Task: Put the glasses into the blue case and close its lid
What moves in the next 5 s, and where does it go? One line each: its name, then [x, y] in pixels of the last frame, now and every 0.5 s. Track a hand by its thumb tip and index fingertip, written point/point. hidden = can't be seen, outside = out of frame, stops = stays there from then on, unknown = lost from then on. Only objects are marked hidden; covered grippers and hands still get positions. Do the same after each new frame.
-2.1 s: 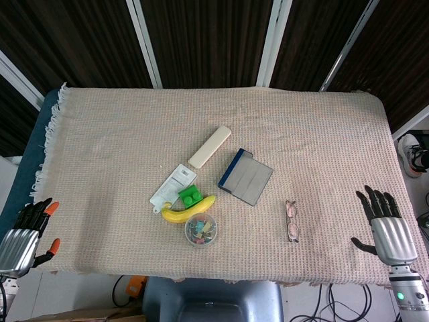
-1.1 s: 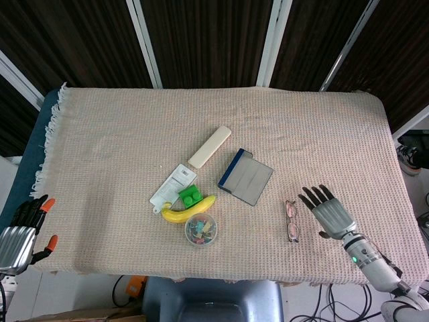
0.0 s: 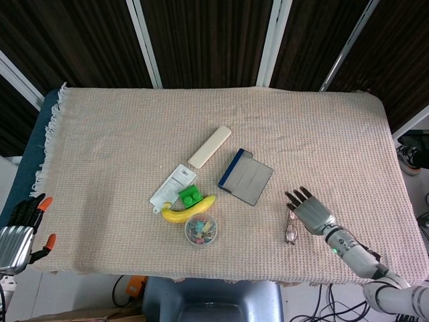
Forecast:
thin-framed glasses: [292, 224] [297, 227] [297, 227] [297, 227] [297, 227] [293, 218] [285, 203] [269, 181] [250, 174] [239, 176] [234, 176]
right robot hand: [300, 217]/[288, 205] [310, 221]/[298, 209] [301, 225]/[289, 216] [296, 228]/[285, 220] [295, 227]/[286, 221] [291, 218]/[283, 212] [284, 203]/[278, 197] [269, 178]/[262, 171] [252, 173]/[244, 166] [240, 175]/[231, 167] [234, 175]/[224, 166]

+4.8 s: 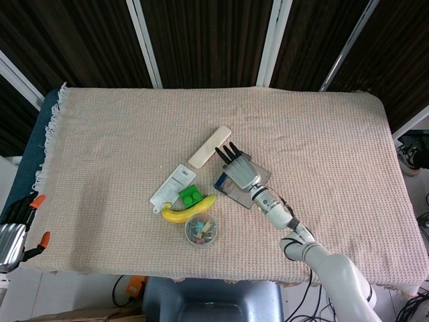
thin-framed glasses: [235, 176] [234, 176] [234, 176] [234, 176] [234, 176] [234, 176] [231, 174] [227, 171] [228, 171] [242, 187] [251, 200]
blue glasses case with grey lining: [242, 180] [242, 180] [242, 180] [242, 180] [242, 180] [242, 180] [239, 178] [234, 173] [234, 174] [247, 189] [253, 199]
right robot hand: [234, 175]/[224, 166] [235, 174]/[224, 164] [252, 184]/[241, 176] [264, 191]/[253, 182] [261, 190]/[251, 182] [257, 189]/[246, 181] [253, 188]/[244, 180] [250, 183]/[241, 175] [251, 184]/[241, 175] [263, 199]/[253, 192] [268, 206]/[259, 195]

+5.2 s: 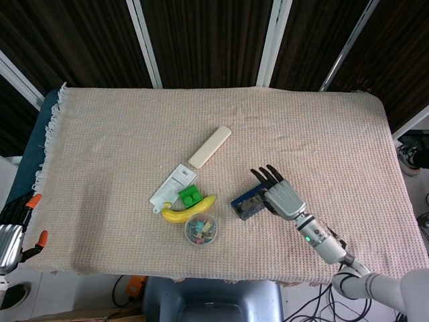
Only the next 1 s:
right robot hand: [266, 205]/[259, 192] [254, 193]/[247, 179] [249, 189]/[242, 175]

